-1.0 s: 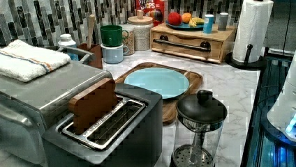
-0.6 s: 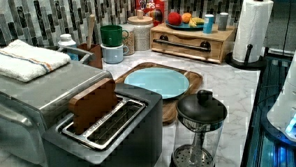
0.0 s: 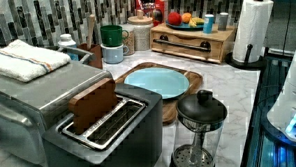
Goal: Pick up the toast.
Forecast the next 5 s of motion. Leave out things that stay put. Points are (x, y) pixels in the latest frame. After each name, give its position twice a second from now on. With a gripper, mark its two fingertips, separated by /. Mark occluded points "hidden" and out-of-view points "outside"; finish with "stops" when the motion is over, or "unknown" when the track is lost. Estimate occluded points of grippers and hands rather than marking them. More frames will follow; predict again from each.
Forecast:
brown toast slice: (95, 112) (95, 112) (95, 112) (95, 112) (95, 112) (95, 112) (95, 112) (95, 112) (92, 112) (92, 112) (92, 107)
black gripper with blue fingers: (150, 17)/(152, 17) (146, 23)/(148, 23) (136, 30)/(140, 30) (128, 39)/(135, 38) (108, 47)/(126, 46) (77, 39)/(115, 43) (81, 62)/(118, 64) (96, 85)/(130, 88) (98, 93)/(115, 95) (97, 94)/(106, 96) (98, 88)/(107, 91)

